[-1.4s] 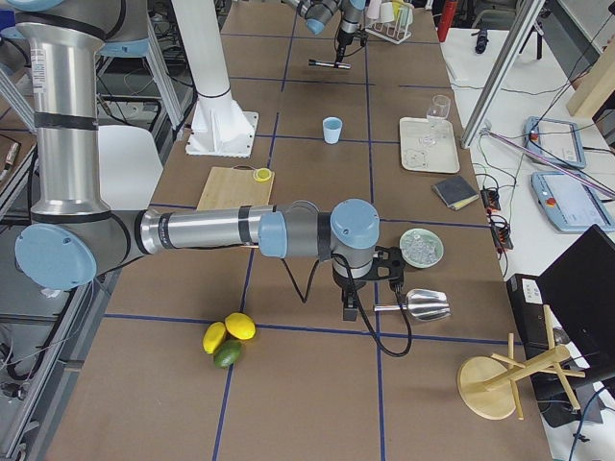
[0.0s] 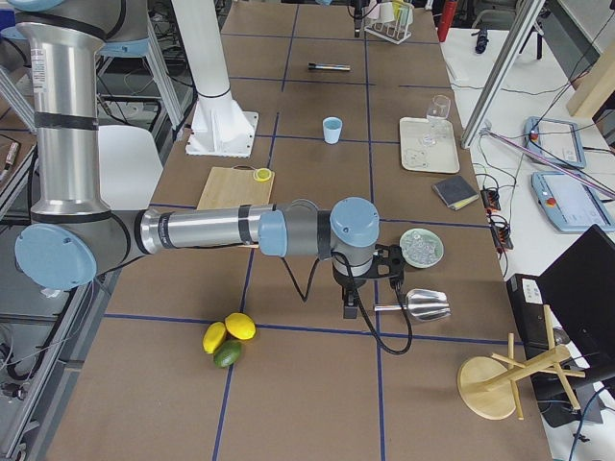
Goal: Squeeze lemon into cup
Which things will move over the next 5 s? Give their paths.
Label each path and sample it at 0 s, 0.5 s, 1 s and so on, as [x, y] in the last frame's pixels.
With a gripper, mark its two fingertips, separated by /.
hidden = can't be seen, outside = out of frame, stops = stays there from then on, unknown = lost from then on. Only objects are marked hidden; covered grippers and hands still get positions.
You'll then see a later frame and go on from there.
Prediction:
robot's left gripper: [356, 33]/[355, 40] [364, 11]/[364, 18] outside/[359, 6] outside/[348, 1] outside/[346, 1] stops
robot's right gripper: [349, 277]/[349, 311] [349, 275]/[350, 310] [349, 275]/[349, 310] [349, 276]/[349, 310] [348, 277]/[348, 311] [346, 279]/[345, 313] [344, 281]/[343, 316] [343, 282]/[341, 317] [343, 283]/[341, 318] [340, 290]/[338, 325] [337, 298]/[335, 333]

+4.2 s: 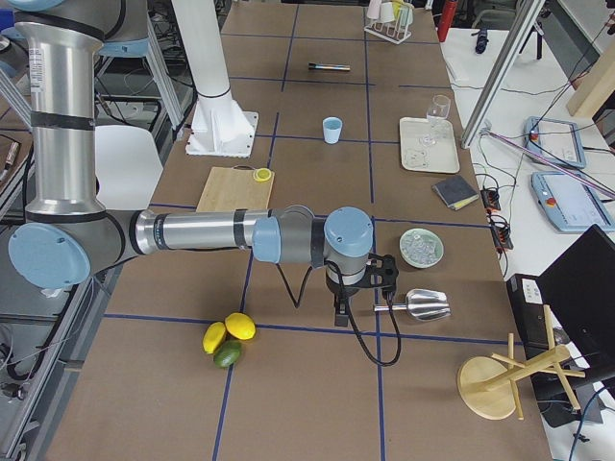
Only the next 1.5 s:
robot's right gripper: [342, 284]/[341, 319] [338, 294]/[337, 329] stops

